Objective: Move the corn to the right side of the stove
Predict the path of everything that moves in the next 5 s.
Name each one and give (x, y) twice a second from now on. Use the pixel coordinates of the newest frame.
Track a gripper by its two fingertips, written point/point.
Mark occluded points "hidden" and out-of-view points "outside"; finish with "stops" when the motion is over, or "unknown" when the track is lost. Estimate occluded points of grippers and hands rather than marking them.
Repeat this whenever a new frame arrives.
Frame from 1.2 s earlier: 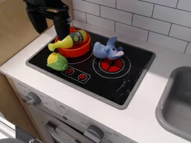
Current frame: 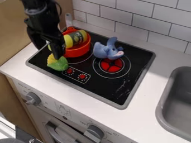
toy corn cob: (57, 62) (57, 62) (57, 60) (57, 60) (57, 59) (54, 55) (62, 51) (92, 60) (116, 74) (114, 82) (107, 86)
black robot gripper: (40, 49)/(58, 59) (41, 55)/(58, 66) (46, 57)/(63, 67) (49, 57)/(65, 67) (47, 57)/(64, 66) (43, 56)/(62, 64) (49, 51)/(73, 60) (76, 61)/(105, 69) (99, 76)/(130, 83) (99, 84)/(127, 91) (93, 87)/(119, 96)

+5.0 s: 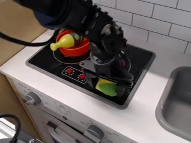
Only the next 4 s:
toy corn cob: (107, 86) (103, 83) (102, 82) (104, 81) (109, 83) (108, 79) (104, 76) (103, 74) (103, 79)
black robot gripper: (93, 87)/(119, 96) (89, 84)/(115, 92) (88, 83)/(114, 91) (90, 83)/(118, 89) (94, 84)/(122, 92) (93, 81)/(121, 88) (89, 79)/(118, 85) (87, 78)/(116, 84) (88, 83)/(116, 88)

